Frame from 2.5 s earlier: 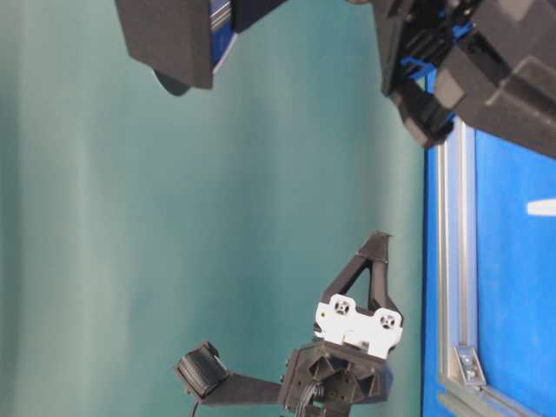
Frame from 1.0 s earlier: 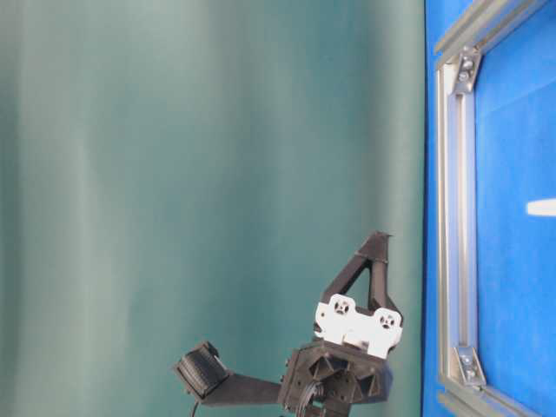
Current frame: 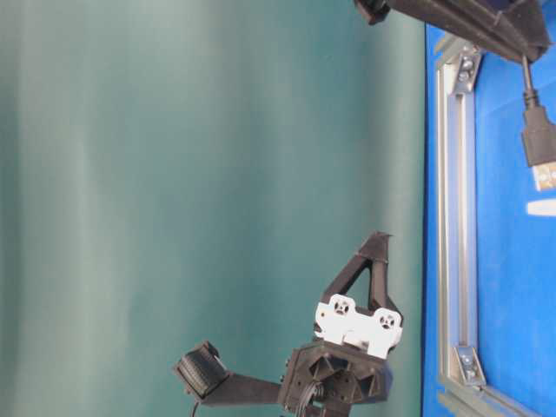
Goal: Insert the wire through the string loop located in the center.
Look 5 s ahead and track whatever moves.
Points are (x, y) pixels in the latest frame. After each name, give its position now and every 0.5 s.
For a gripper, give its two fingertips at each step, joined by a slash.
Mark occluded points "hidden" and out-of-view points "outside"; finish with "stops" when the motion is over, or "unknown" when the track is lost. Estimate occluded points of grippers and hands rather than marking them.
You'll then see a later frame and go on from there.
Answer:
black USB wire: (538, 130) (538, 130) (538, 130) (539, 134) (545, 151) (551, 237) (553, 278) (554, 281) (554, 282) (554, 282) (554, 291)
left gripper: (381, 233)/(385, 235) (381, 233)/(385, 234) (381, 232)/(385, 234) (381, 232)/(386, 234) (381, 232)/(386, 234) (382, 231)/(386, 233) (394, 228)/(399, 230) (414, 222)/(419, 224) (445, 230)/(452, 234) (495, 262)/(505, 268) (496, 261)/(515, 271)
right gripper: (532, 58)/(540, 53) (532, 58)/(540, 53) (532, 58)/(540, 53) (533, 62)/(542, 57) (541, 80)/(550, 75) (551, 171)/(554, 165) (554, 215)/(554, 210) (554, 219)/(554, 213) stops

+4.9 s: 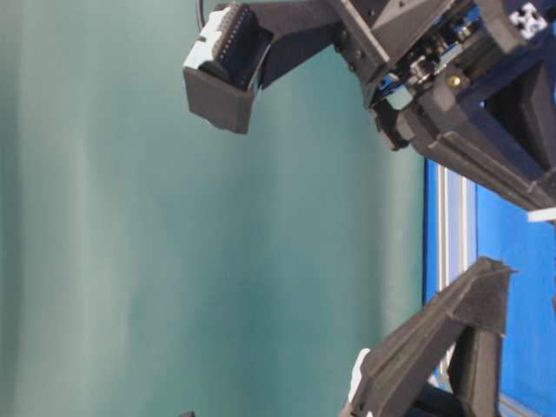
black USB wire: (554, 291) hidden hidden hidden hidden hidden hidden hidden hidden hidden (538, 269)
left gripper: (495, 262)/(505, 268) (497, 261)/(551, 286) (535, 273)/(554, 300) outside outside outside outside outside outside outside outside
right gripper: (554, 221)/(554, 215) (554, 220)/(554, 215) (554, 220)/(554, 215) (554, 220)/(554, 214) (554, 219)/(554, 214) (554, 219)/(554, 214) (554, 219)/(554, 214) (554, 218)/(554, 213) (554, 217)/(554, 208) (551, 213)/(554, 189) (553, 207)/(554, 178)

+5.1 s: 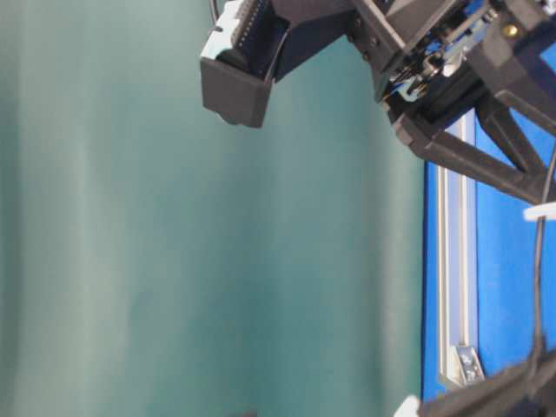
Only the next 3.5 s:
black USB wire: (538, 269) (531, 339) hidden hidden hidden hidden hidden hidden
right gripper: (554, 206)/(554, 176) (554, 205)/(554, 176) (554, 205)/(554, 176) (554, 205)/(554, 176) (518, 214)/(554, 184) (440, 201)/(497, 176) (431, 202)/(486, 175) (432, 200)/(488, 174)

